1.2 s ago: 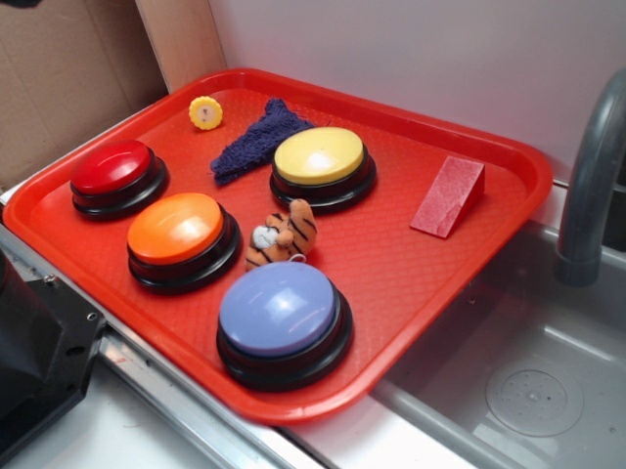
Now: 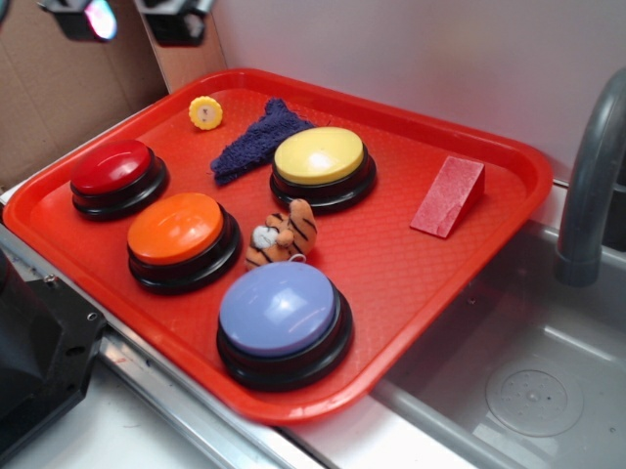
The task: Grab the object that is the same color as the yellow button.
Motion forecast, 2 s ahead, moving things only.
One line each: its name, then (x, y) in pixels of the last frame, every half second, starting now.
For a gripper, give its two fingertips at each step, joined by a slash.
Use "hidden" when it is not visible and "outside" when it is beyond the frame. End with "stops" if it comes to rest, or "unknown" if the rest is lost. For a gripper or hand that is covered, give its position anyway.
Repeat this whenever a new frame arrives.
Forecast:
small yellow toy corn: (205, 112) (205, 112) (207, 112) (212, 112) (220, 109)
robot's right gripper: (108, 40)/(180, 42) (162, 82)/(227, 75) (188, 91)/(248, 82) (191, 122)/(250, 116) (199, 125)/(241, 122)

